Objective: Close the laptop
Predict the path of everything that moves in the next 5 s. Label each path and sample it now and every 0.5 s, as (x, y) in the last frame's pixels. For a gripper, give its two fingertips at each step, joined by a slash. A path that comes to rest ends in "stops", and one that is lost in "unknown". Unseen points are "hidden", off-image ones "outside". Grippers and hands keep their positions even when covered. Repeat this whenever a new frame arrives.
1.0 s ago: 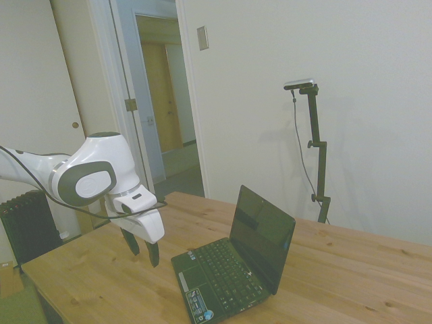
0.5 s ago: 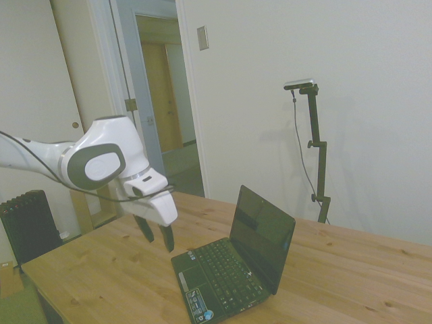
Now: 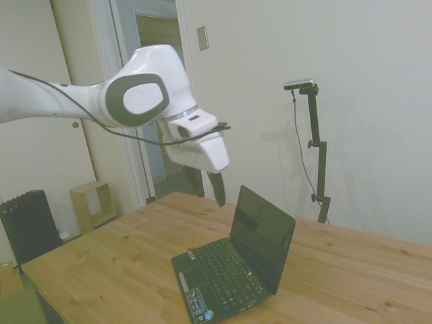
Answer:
black laptop: (235, 259) (235, 259) (235, 259) (235, 259) (235, 259) (235, 259) (234, 258) (230, 262) (222, 271) (219, 277) (219, 281)
gripper: (225, 201)/(206, 194) (296, 194)/(273, 187) (325, 202)/(301, 192) (301, 208)/(283, 195) (294, 219)/(278, 205) (284, 213)/(276, 206) (269, 213)/(268, 211) (250, 207)/(250, 207) (216, 217)/(216, 217) (197, 266)/(197, 266) (189, 253)/(189, 253)

